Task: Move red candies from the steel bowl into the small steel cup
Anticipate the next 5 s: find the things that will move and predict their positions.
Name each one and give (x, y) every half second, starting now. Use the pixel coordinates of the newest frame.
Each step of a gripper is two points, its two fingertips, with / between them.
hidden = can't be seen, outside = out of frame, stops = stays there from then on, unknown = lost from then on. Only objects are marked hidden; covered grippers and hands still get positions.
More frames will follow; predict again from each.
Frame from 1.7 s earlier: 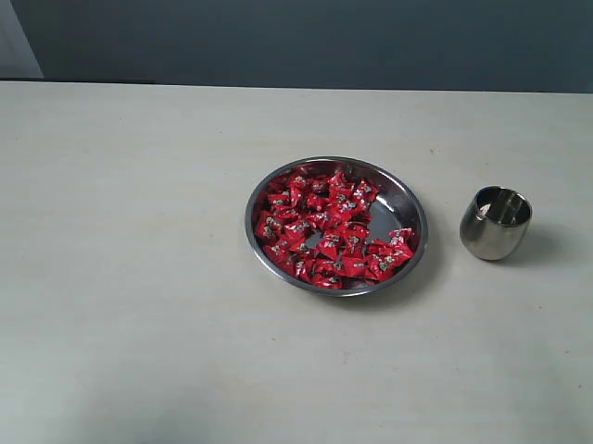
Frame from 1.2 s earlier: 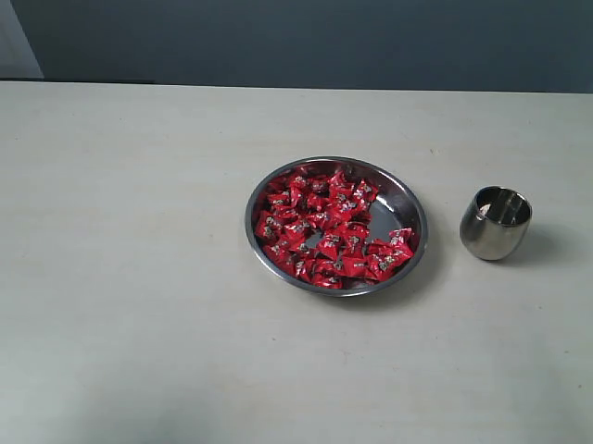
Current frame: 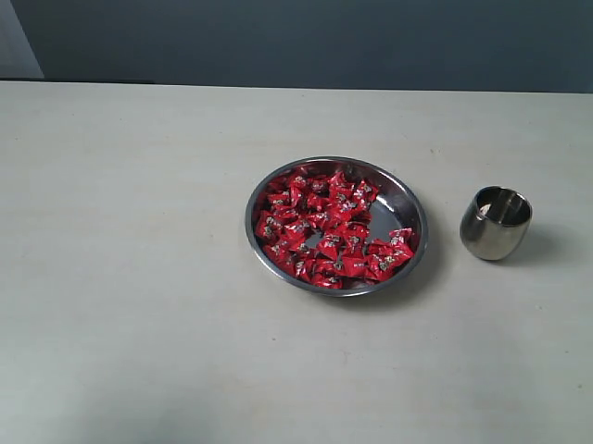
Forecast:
red wrapped candy: (341, 210) (341, 210) (341, 210) (341, 210) (341, 210) (341, 212) (341, 214) (340, 213) (342, 213) (341, 206) (382, 197)
robot's right gripper: outside outside (433, 58)/(433, 58) (341, 160)/(363, 150) (319, 206)/(339, 197) (324, 215)/(344, 205) (333, 217)/(353, 207) (332, 217)/(353, 208) (329, 222)/(350, 213) (334, 226)/(346, 221) (337, 157)/(350, 151)

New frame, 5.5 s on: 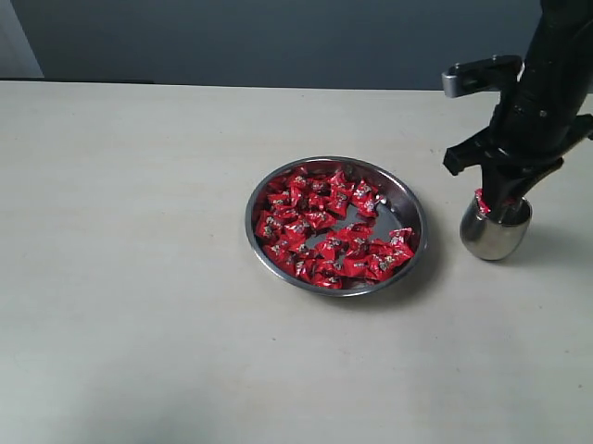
red wrapped candy: (489, 201) (494, 197) (498, 197) (500, 210) (500, 213) (500, 213) (500, 213) (500, 213) (500, 213) (500, 213) hidden
red wrapped candy: (366, 201) (366, 201) (366, 201) (366, 201) (367, 203) (368, 205) (367, 208) (363, 203) (465, 142) (501, 191) (499, 205)
robot's right gripper: (478, 206)/(495, 201) (494, 194)/(512, 192) (491, 198)/(518, 194) (487, 202)/(529, 196) (382, 169)/(413, 168) (348, 205)/(376, 200) (350, 206)/(376, 200) (365, 204)/(365, 204) (458, 137)/(458, 137) (500, 174)/(500, 173) (479, 197)/(507, 193)

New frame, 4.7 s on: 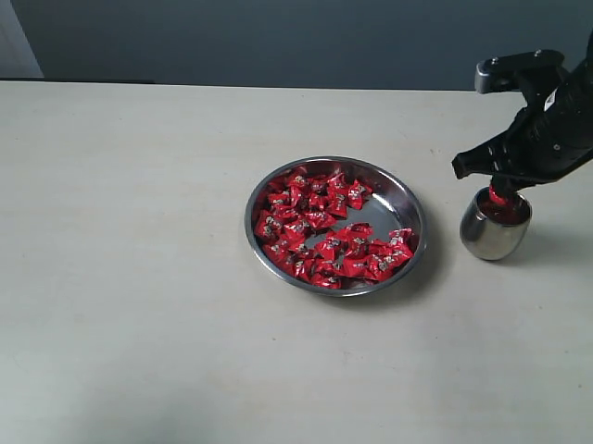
red wrapped candy: (499, 195) (499, 211) (499, 211) (499, 211) (499, 211) (499, 211) (499, 211) (499, 211) (499, 211) hidden hidden
red wrapped candy: (356, 232) (356, 232) (355, 233) (353, 235) (352, 236) (348, 223) (400, 184) (477, 165) (499, 177) (502, 201) (503, 216)
robot's right gripper: (494, 188)/(498, 188) (478, 194)/(507, 190) (362, 197)/(390, 189) (350, 234)/(380, 225) (347, 236)/(376, 228) (356, 227)/(357, 227) (366, 191)/(367, 191) (499, 173)/(499, 173) (511, 187)/(512, 187) (507, 191)/(520, 189) (409, 181)/(431, 178)

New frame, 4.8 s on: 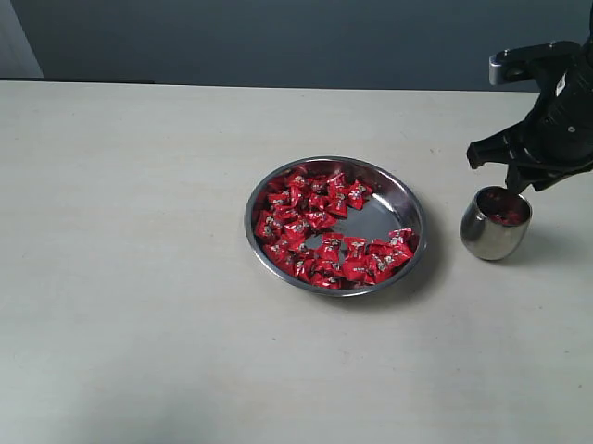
red wrapped candy: (330, 246) (331, 248) (333, 249) (336, 249) (368, 192) (463, 158) (509, 174) (502, 198) (503, 214) stops
robot's right gripper: (503, 188)/(529, 184) (333, 230)/(361, 222) (316, 235)/(342, 231) (326, 238)/(332, 237) (340, 180)/(341, 180) (489, 132)/(490, 132) (500, 165)/(500, 165) (499, 176)/(500, 176) (489, 177)/(513, 175) (336, 212)/(354, 206) (310, 219)/(338, 210)

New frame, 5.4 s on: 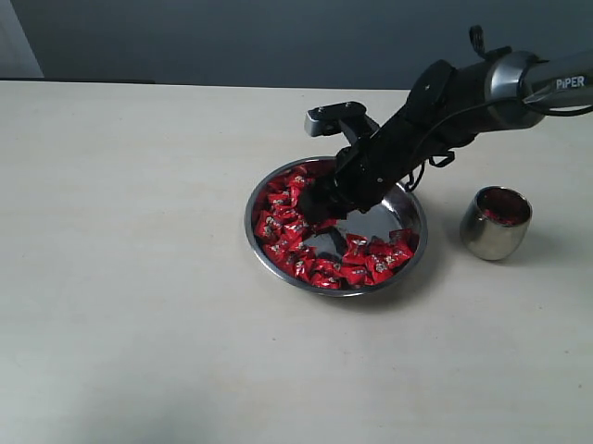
red wrapped candy: (321, 222) (315, 227) (354, 192) (423, 133) (489, 172) (509, 182) (498, 195) (494, 203) stops
robot's right gripper: (303, 220)/(329, 212) (308, 229)/(327, 223) (318, 223)/(318, 223) (426, 141)/(426, 141) (490, 181)/(490, 181) (513, 188)/(514, 188) (497, 199)/(516, 197) (433, 174)/(460, 173) (346, 229)/(369, 224) (341, 245)/(363, 240) (338, 240)/(365, 232)

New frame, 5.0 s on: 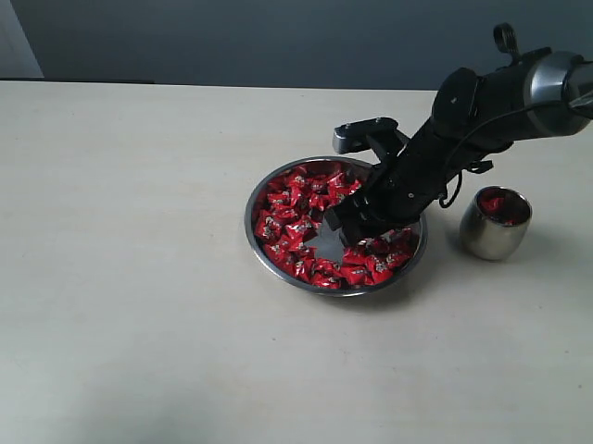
red wrapped candy: (377, 246) (375, 245) (375, 246) (374, 244) (379, 220) (425, 162) (493, 174) (496, 191) (498, 204) stops
robot's right gripper: (338, 240)/(365, 232) (341, 242)/(368, 233) (354, 244)/(380, 232) (364, 246)/(375, 241) (368, 224)/(369, 224) (436, 153)/(436, 153) (492, 175)/(492, 175) (507, 188)/(510, 188) (428, 181)/(454, 179) (342, 248)/(368, 238) (327, 256)/(345, 248)

